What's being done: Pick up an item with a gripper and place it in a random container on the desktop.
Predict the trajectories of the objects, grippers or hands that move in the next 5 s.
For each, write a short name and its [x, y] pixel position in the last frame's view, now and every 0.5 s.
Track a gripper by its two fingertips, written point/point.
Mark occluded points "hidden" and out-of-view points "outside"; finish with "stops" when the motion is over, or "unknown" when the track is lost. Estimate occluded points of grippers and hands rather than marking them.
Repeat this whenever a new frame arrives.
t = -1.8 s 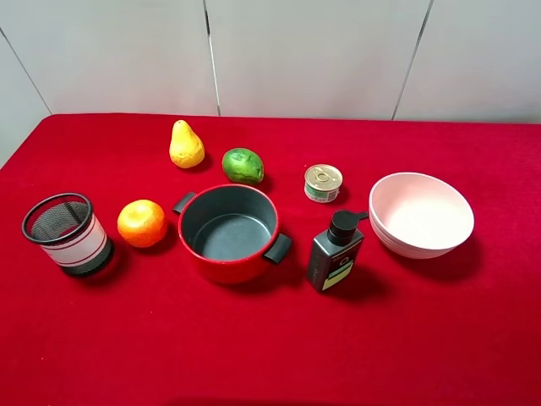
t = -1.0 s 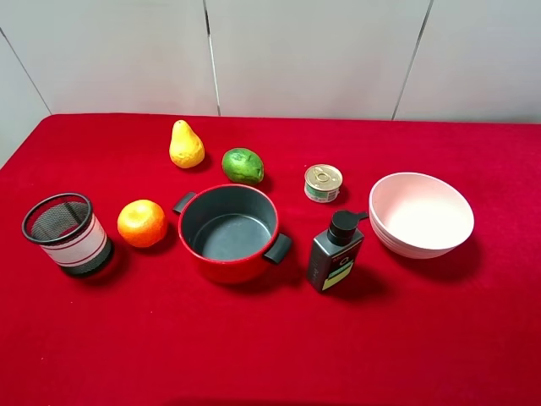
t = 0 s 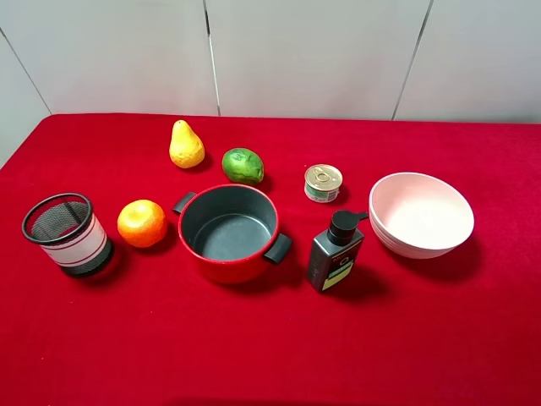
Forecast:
black robot gripper: outside outside outside outside outside [0, 70]/[64, 85] [37, 77]/[101, 92] [92, 89]/[150, 105] [127, 106]/[179, 120] [147, 122]/[195, 136] [157, 134]/[201, 146]

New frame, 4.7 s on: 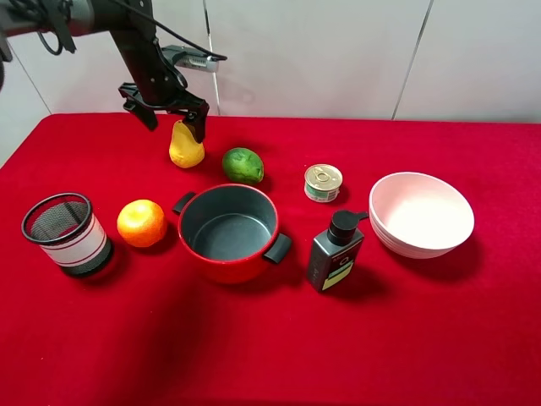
yellow pear: [187, 145] [186, 146] [186, 146] [185, 146] [183, 140] [180, 131] [173, 115] [171, 91] [182, 89] [216, 104] [234, 144]
black robot gripper: [153, 129]/[200, 142] [160, 138]/[202, 149] [167, 148]/[204, 156] [170, 150]/[203, 158] [169, 143]/[202, 152] [167, 134]/[200, 143] [158, 119]/[193, 128] [156, 95]/[193, 104] [167, 93]/[207, 104] [200, 107]/[240, 122] [217, 144]/[258, 163]

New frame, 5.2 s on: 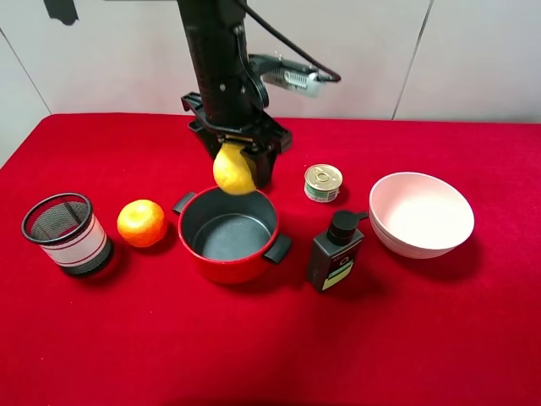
yellow pear: [236, 167] [221, 207] [222, 220] [222, 232] [223, 242] stops
black robot gripper: [219, 162]/[261, 186] [207, 199]/[246, 228] [203, 198]/[246, 231] [200, 196]/[246, 233] [197, 194]/[247, 233] [196, 171]/[248, 212] [180, 119]/[236, 163] [97, 111]/[182, 175] [23, 124]/[100, 204] [0, 152]/[10, 230] outside

